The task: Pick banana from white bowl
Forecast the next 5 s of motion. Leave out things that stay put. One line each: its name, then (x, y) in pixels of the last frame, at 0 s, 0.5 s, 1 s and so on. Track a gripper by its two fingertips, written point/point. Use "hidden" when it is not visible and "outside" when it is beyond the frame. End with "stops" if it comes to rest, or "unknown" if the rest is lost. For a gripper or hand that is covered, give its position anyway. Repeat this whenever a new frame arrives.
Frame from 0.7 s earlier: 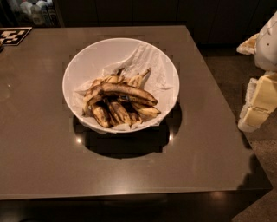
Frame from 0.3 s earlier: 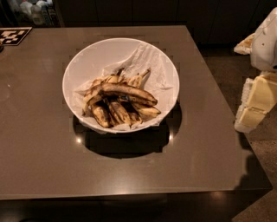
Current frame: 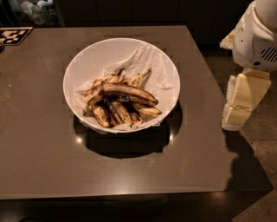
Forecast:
robot gripper: (229, 127)/(221, 45) (219, 120)/(209, 34) (198, 118)/(187, 31) (181, 112)/(171, 29) (167, 107)/(159, 28) (154, 103)/(148, 27) (142, 98)/(137, 27) (136, 100)/(133, 37) (130, 102)/(129, 48) (125, 102)/(126, 58) (123, 101)/(124, 69)

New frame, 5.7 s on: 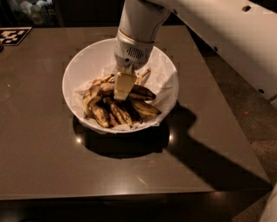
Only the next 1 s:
overripe brown banana: (118, 91) (114, 87) (108, 84)
robot gripper: (120, 99)/(122, 84) (118, 95)/(120, 80) (115, 91)/(116, 75)

